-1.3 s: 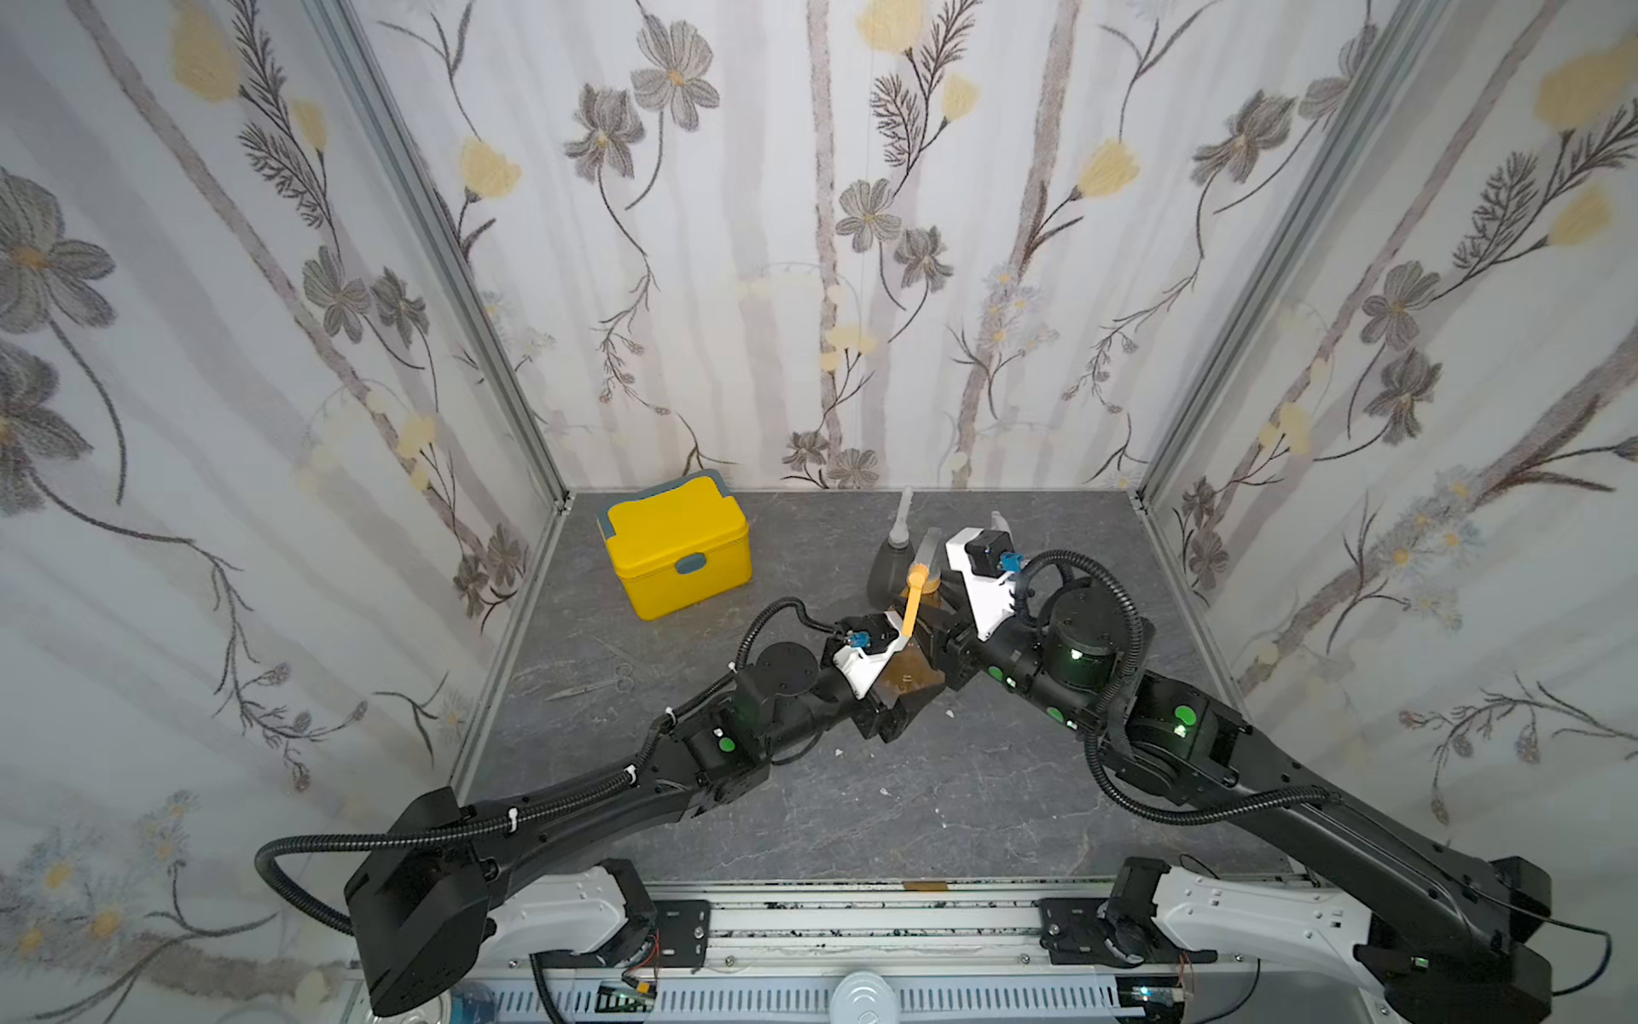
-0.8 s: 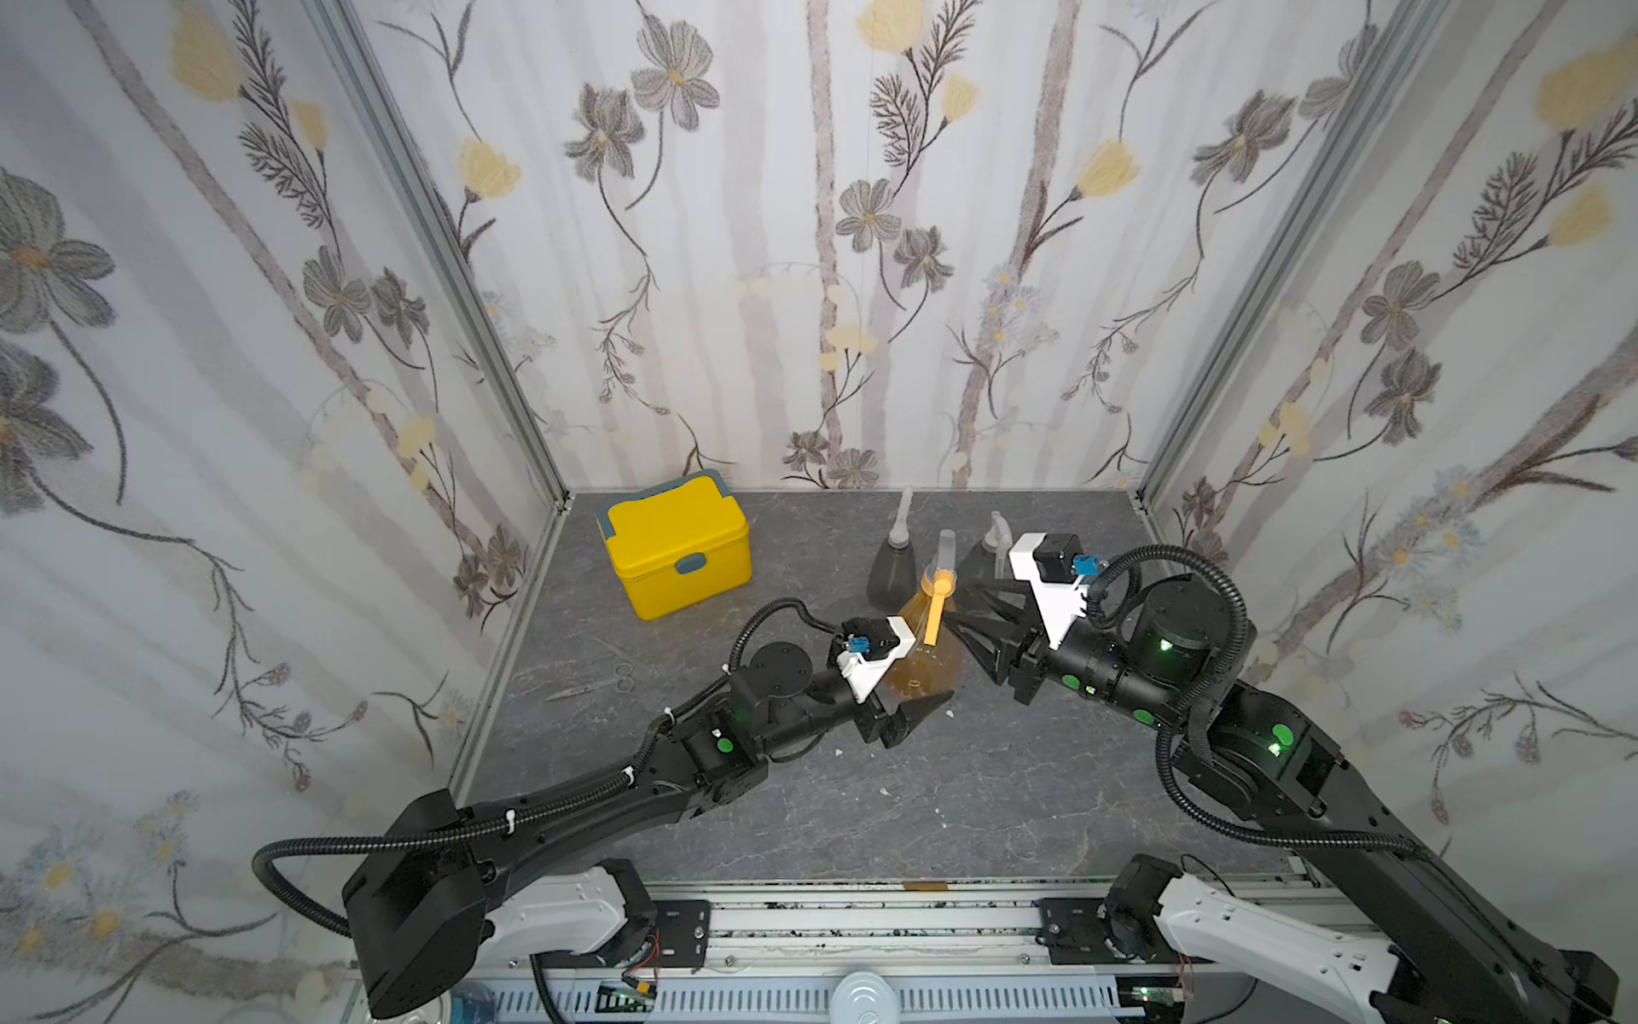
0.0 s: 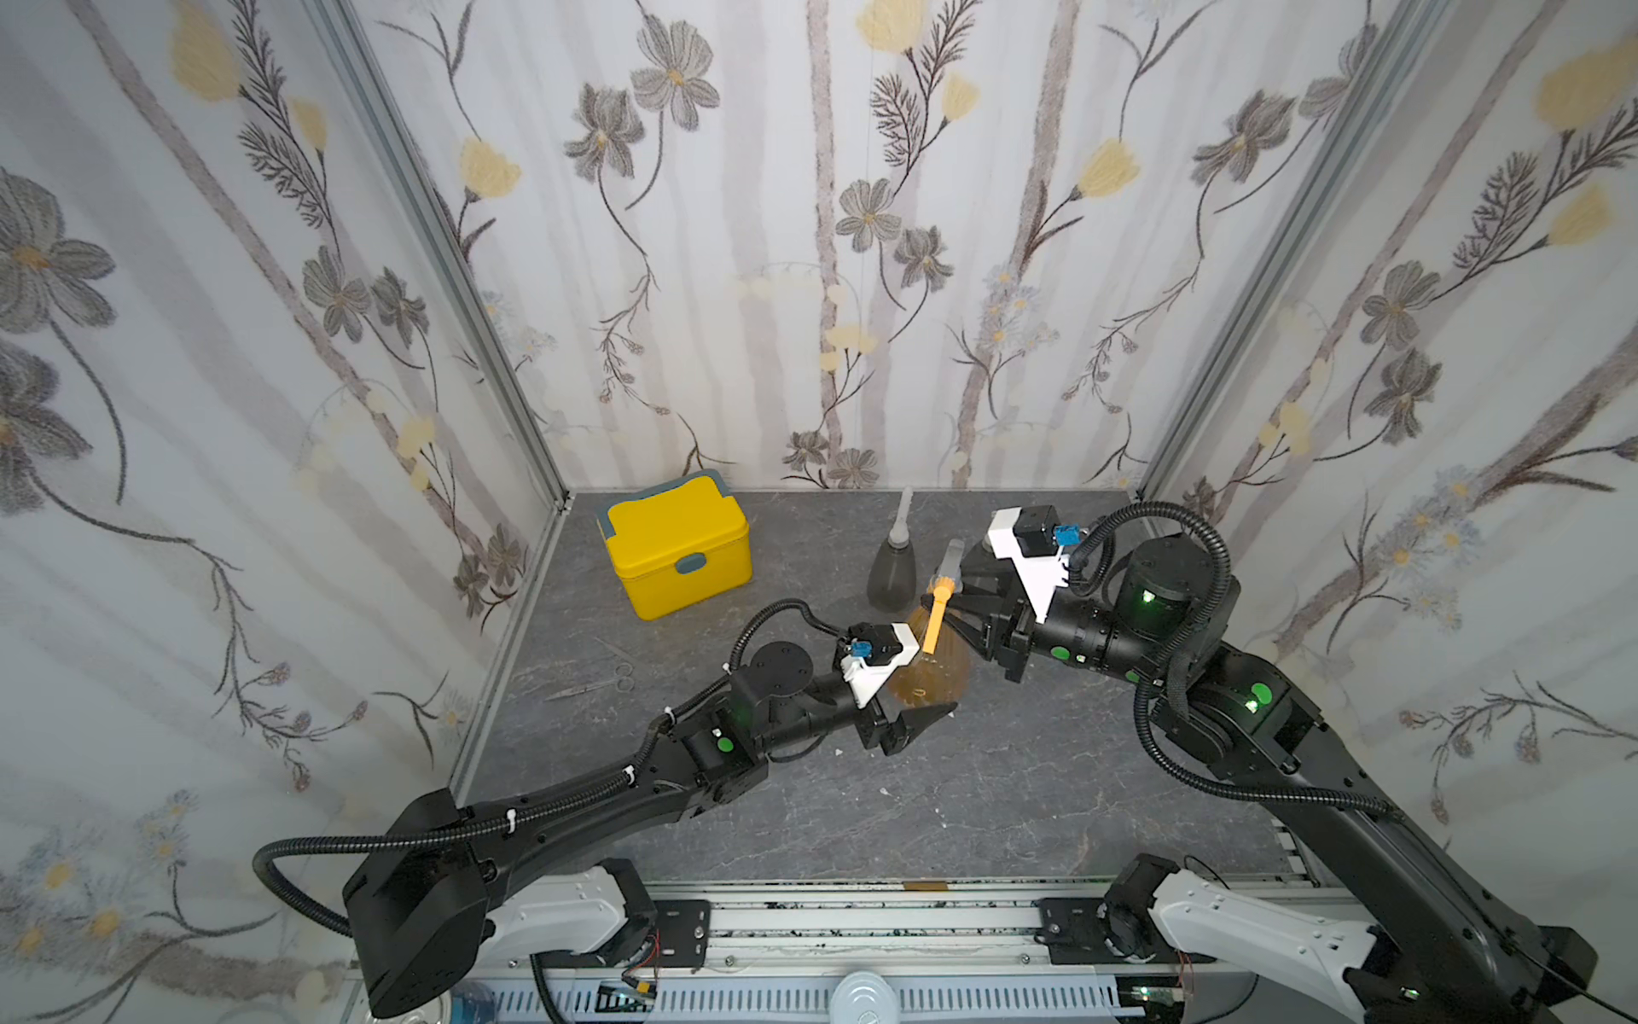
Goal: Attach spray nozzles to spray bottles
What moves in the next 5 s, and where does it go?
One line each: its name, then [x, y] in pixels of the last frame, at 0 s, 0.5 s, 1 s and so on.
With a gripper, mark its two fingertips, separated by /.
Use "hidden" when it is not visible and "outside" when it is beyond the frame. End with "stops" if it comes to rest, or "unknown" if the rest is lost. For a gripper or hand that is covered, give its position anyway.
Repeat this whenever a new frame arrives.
orange spray bottle with nozzle: [929, 643] [919, 641] [912, 639] [910, 634] [915, 609] [879, 578] [832, 575] stops
robot's left gripper: [919, 639]/[952, 701] [911, 643]/[946, 702] [893, 634]/[933, 687] [888, 628]/[930, 680] [888, 599]/[940, 664] [759, 611]/[831, 646] [683, 653]/[753, 650] [689, 651]/[759, 651] [697, 648]/[766, 651] [703, 639]/[773, 645] [677, 589]/[759, 597]
robot's right gripper: [924, 598]/[935, 576] [919, 598]/[928, 583] [898, 584]/[912, 572] [900, 577]/[915, 567] [921, 562]/[937, 553] [870, 527]/[887, 519] [823, 528]/[837, 522] [814, 529]/[827, 525] [805, 550]/[834, 539] [818, 563]/[851, 550] [839, 555]/[904, 521]

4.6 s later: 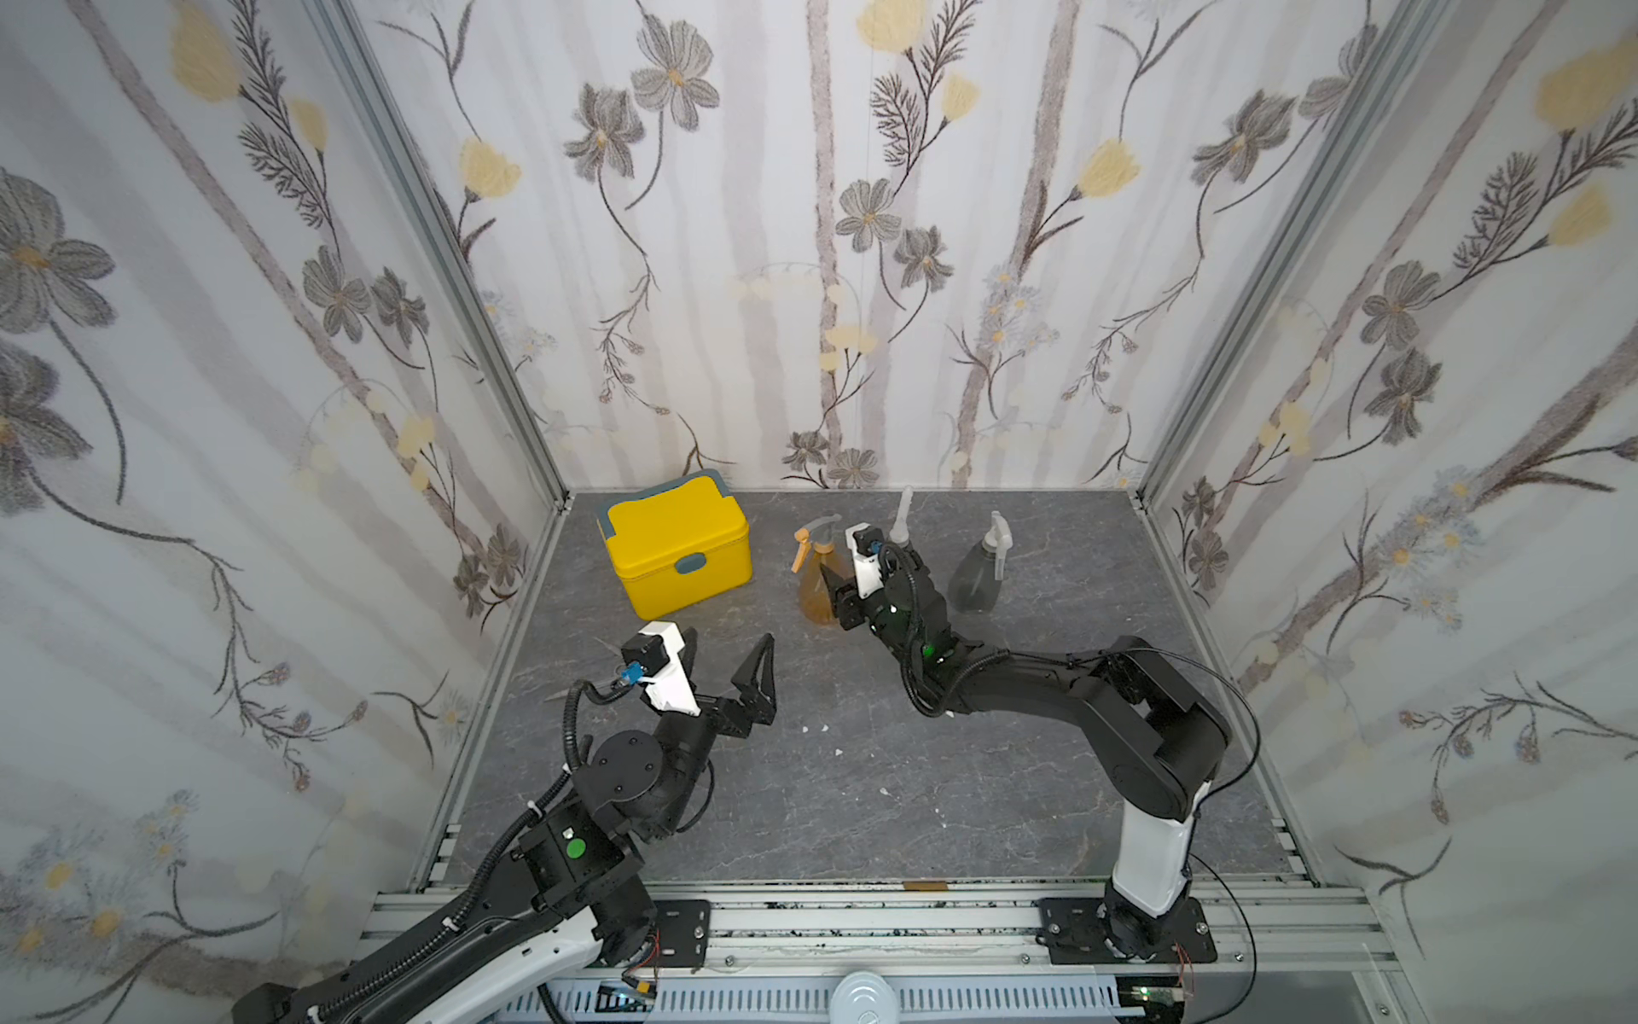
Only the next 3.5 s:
robot's left gripper: [701, 633]/[771, 639] [671, 594]/[753, 604] [616, 615]/[693, 605] [606, 622]/[674, 616] [619, 625]/[685, 622] stops
robot's right gripper: [821, 566]/[855, 551] [851, 567]/[915, 533] [1002, 621]/[1071, 617] [1051, 648]/[1118, 648] [1056, 631]/[1122, 634] [1058, 633]/[1123, 638] [1057, 618]/[1121, 624] [1057, 618]/[1121, 624]

